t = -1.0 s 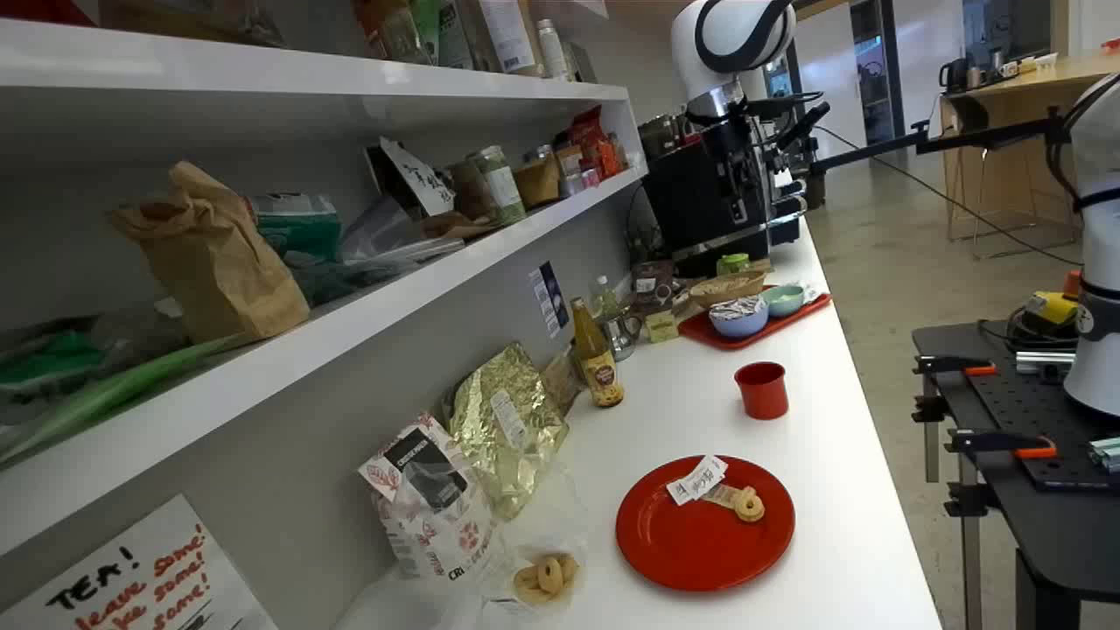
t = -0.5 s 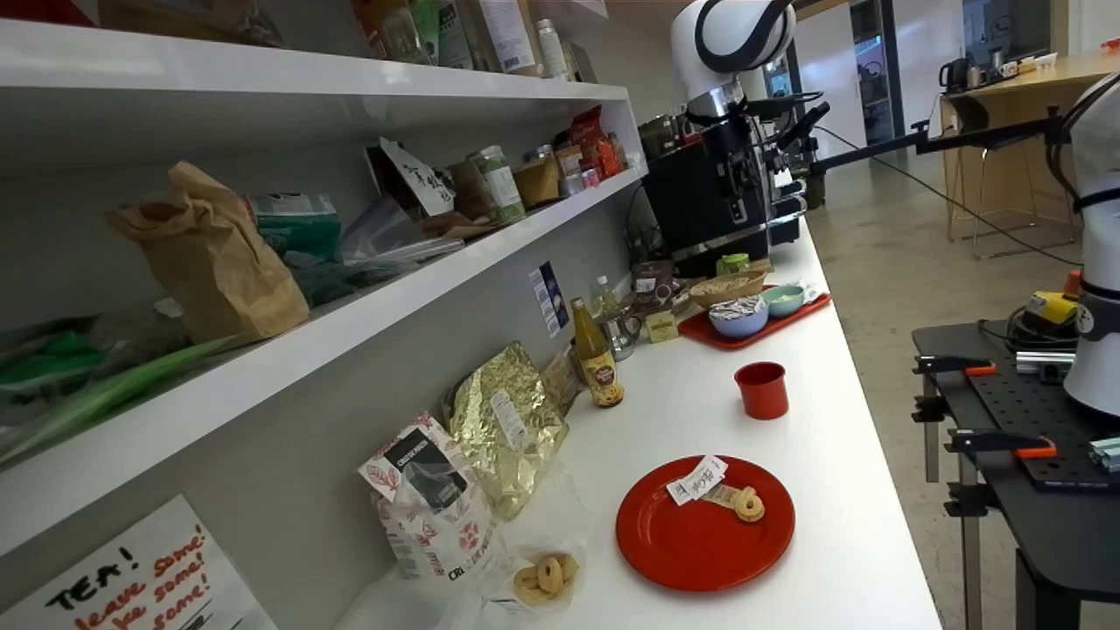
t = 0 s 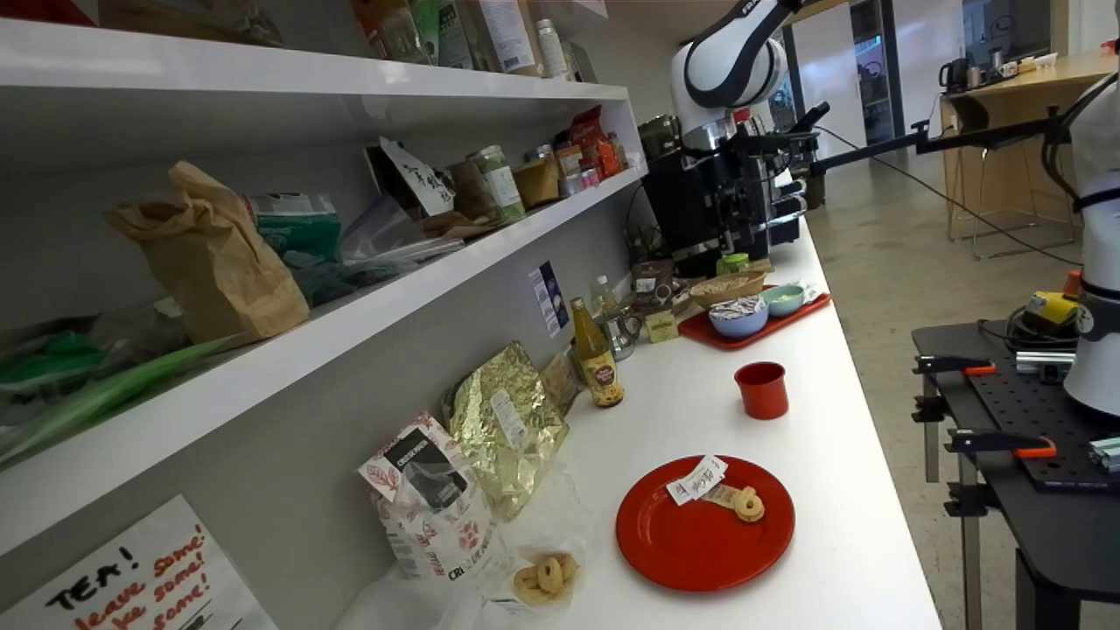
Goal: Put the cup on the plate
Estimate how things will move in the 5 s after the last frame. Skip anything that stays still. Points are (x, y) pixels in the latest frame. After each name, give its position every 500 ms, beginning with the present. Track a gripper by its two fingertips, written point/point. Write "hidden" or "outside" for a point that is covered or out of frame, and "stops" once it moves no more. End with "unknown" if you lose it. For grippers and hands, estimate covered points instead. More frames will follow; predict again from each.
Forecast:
red cup: (761, 390) (761, 390) (761, 390) (761, 390) (761, 390) (759, 389) (752, 387) (747, 388) (730, 375) (697, 362) (675, 379)
gripper: (748, 244)/(730, 253) (757, 295)/(737, 309) (779, 331)/(761, 348) (790, 346)/(770, 366) (780, 347)/(757, 368) (773, 352)/(749, 373) (766, 360)/(751, 374) (762, 371)/(760, 374) (750, 361)/(748, 363) (710, 341)/(708, 342) (685, 361)/(684, 363)

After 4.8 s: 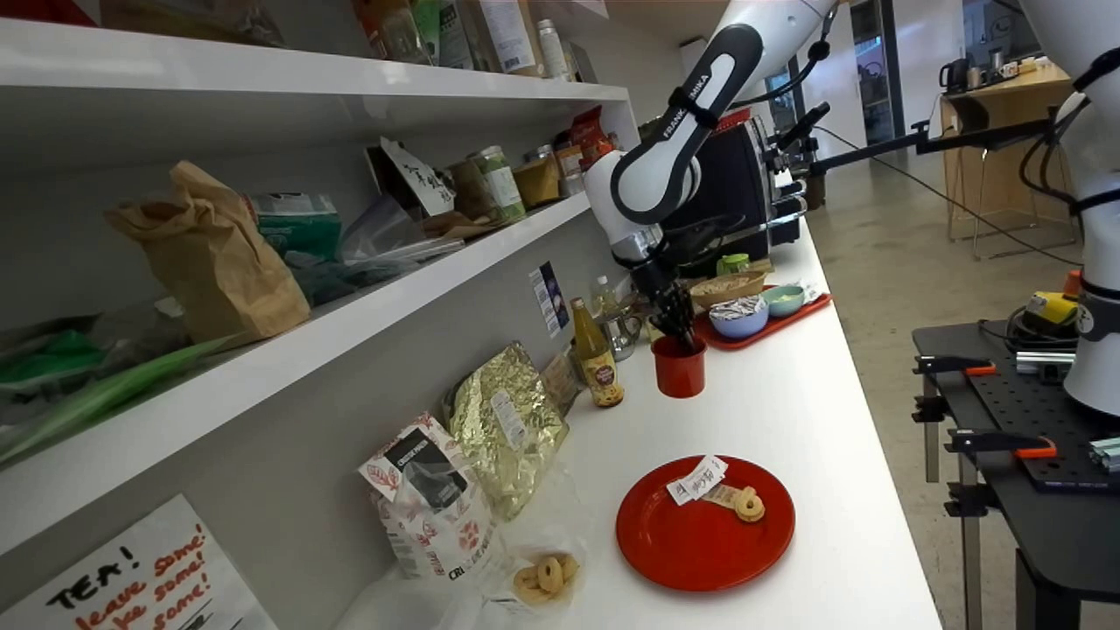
red cup: (679, 366) (670, 400) (661, 434) (677, 470) (675, 486) (678, 500) (678, 504) stops
gripper: (693, 348)/(692, 350) (667, 377)/(667, 380) (670, 408)/(670, 411) (686, 442)/(686, 445) (684, 455)/(684, 459) (691, 469)/(691, 472) (687, 472)/(686, 475) (693, 478)/(692, 482) stops

